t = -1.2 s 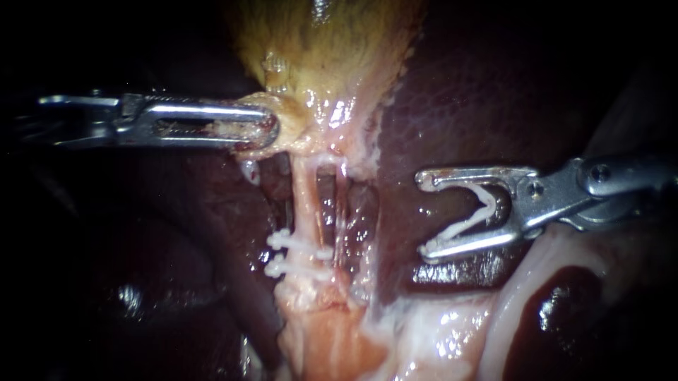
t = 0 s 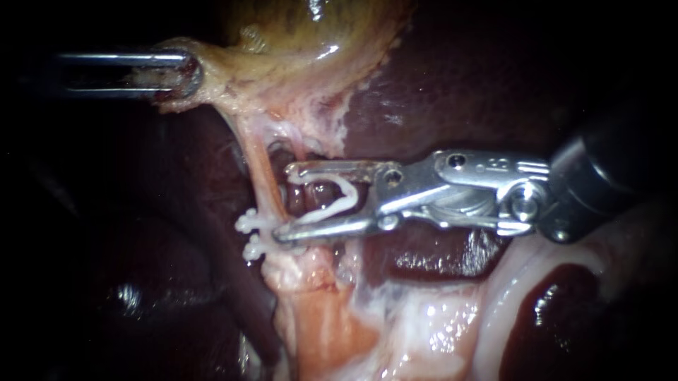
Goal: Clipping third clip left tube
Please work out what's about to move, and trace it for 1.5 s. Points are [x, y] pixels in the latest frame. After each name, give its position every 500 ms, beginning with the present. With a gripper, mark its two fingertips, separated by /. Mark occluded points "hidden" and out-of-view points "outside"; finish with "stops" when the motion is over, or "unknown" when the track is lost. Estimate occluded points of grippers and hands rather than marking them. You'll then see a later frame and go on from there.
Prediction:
white surgical clip: [322, 201] [287, 194] [251, 183] [249, 177]
right gripper: [287, 169]/[274, 235] [251, 168]/[238, 226] [209, 164]/[197, 211] [204, 163]/[195, 196]

